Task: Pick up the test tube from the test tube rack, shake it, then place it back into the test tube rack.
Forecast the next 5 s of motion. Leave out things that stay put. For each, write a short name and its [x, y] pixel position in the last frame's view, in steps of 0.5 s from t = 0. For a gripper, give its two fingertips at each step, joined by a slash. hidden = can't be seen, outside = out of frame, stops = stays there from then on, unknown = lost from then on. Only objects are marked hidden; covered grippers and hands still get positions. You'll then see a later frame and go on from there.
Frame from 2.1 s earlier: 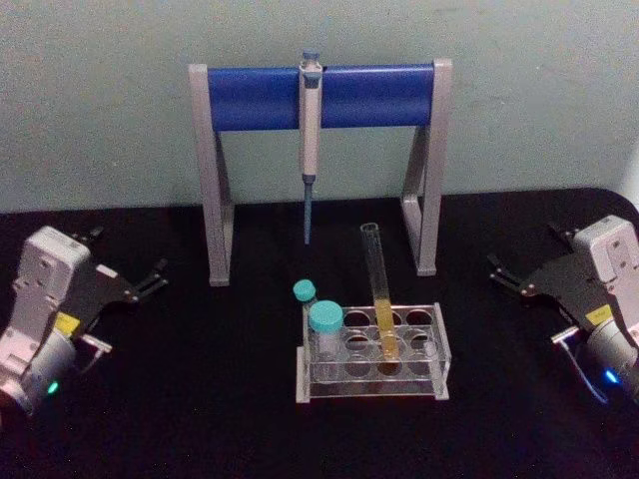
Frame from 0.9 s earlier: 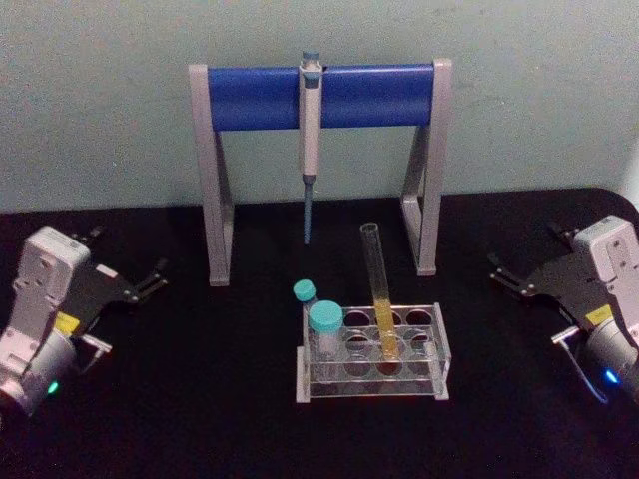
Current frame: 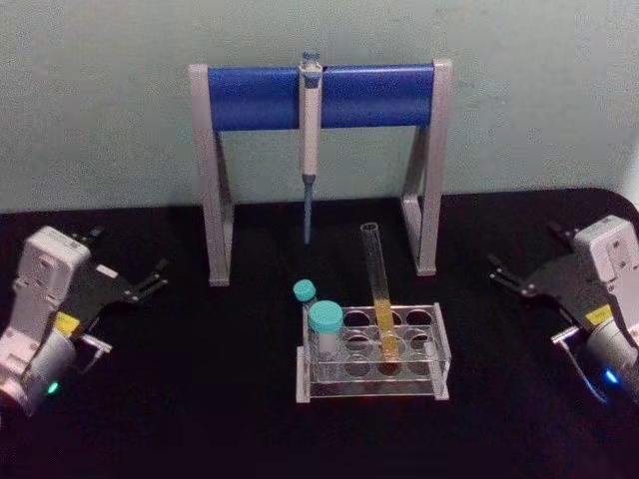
robot's right gripper: [496, 256]/[552, 224] [496, 256]/[552, 224] [496, 256]/[552, 224] [488, 255]/[544, 223] [447, 263]/[500, 231] [411, 280]/[457, 244] [377, 295]/[417, 253] [355, 292]/[393, 251] [350, 289]/[387, 250] [351, 288]/[387, 250] [358, 279]/[379, 257]

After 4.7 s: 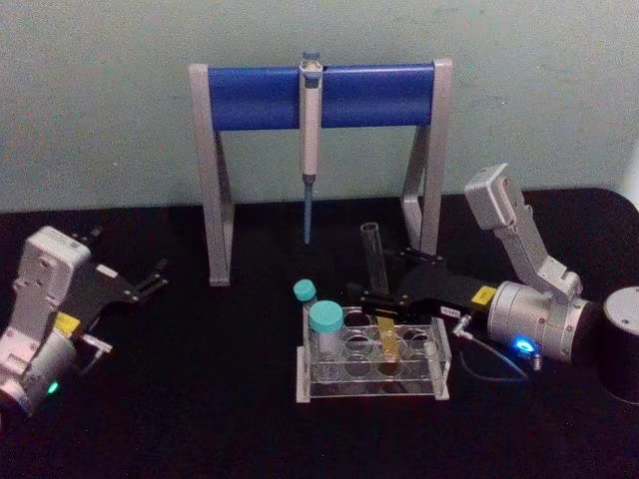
glass test tube with yellow liquid: [380, 293] [380, 293] [380, 293] [382, 289] [387, 277] [392, 253] [397, 232] [396, 225] [387, 233] [378, 241] [391, 236]
robot's right gripper: [353, 285]/[384, 252] [363, 275]/[376, 261] [366, 273]/[375, 264] [368, 269]/[376, 259] [376, 260]/[385, 250] [383, 233]/[393, 222] [384, 207]/[395, 196] [403, 205]/[414, 195] [406, 237]/[416, 226] [367, 229]/[377, 218] [379, 202]/[390, 192]

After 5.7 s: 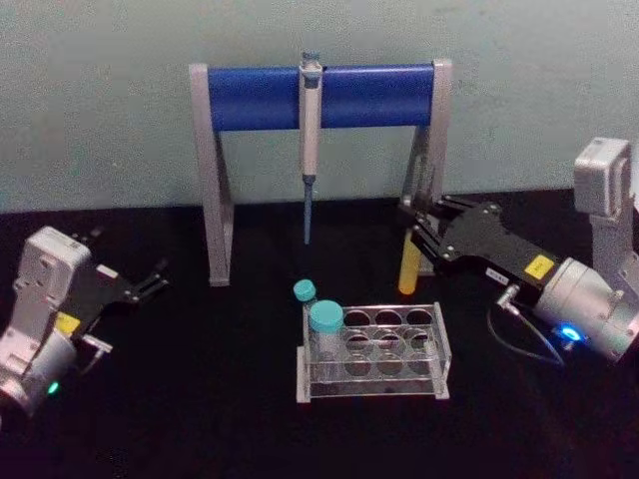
glass test tube with yellow liquid: [415, 225] [412, 257] [390, 251] [386, 240] [396, 232] [406, 225] [423, 231] [422, 251] [383, 267] [389, 233] [409, 227]
robot's right gripper: [408, 205]/[419, 196] [407, 237]/[418, 226] [373, 234]/[383, 223] [381, 208]/[391, 198] [395, 202]/[405, 192] [399, 202]/[410, 192] [418, 206]/[429, 196] [418, 247]/[429, 236] [371, 246]/[381, 235] [382, 213]/[392, 203] [401, 207]/[411, 197]

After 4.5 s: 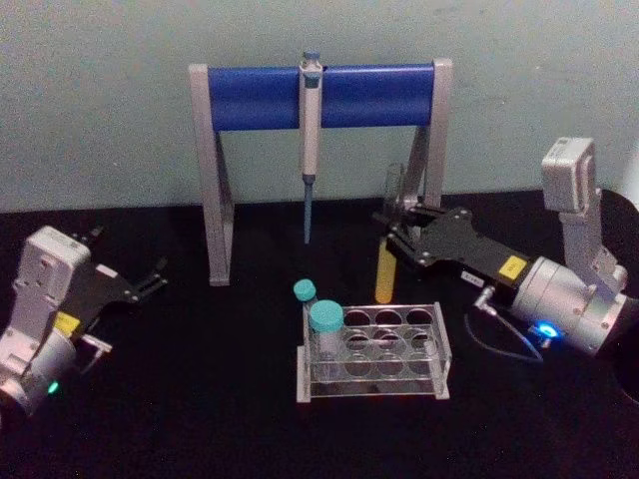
glass test tube with yellow liquid: [389, 233] [409, 227] [410, 226] [408, 228] [402, 239] [396, 253] [398, 258] [399, 264] [395, 277] [392, 284] [390, 291]
robot's right gripper: [382, 213]/[392, 203] [401, 207]/[411, 197] [401, 206]/[411, 196] [400, 207]/[410, 197] [393, 219]/[403, 210] [385, 235]/[395, 226] [387, 238]/[397, 228] [389, 245]/[399, 236] [386, 258]/[396, 250] [381, 270]/[391, 261] [380, 273]/[389, 265]

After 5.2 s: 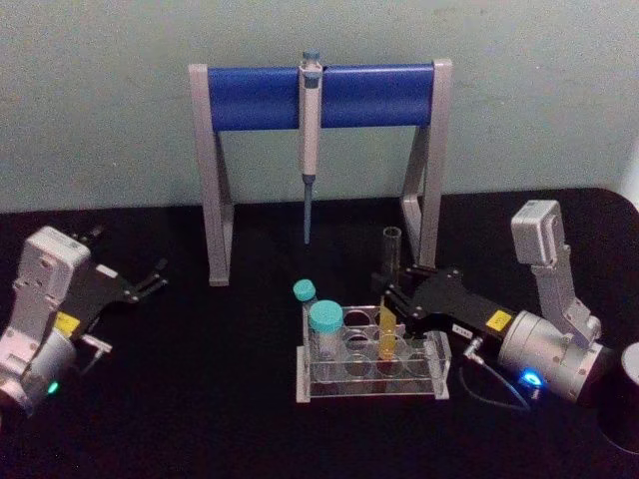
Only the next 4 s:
robot's right gripper: [379, 274]/[388, 265] [379, 274]/[388, 266] [371, 279]/[392, 260] [363, 288]/[402, 252] [370, 285]/[411, 247] [441, 272]/[494, 241] [464, 294]/[521, 274] [455, 317]/[510, 298] [455, 317]/[510, 298]

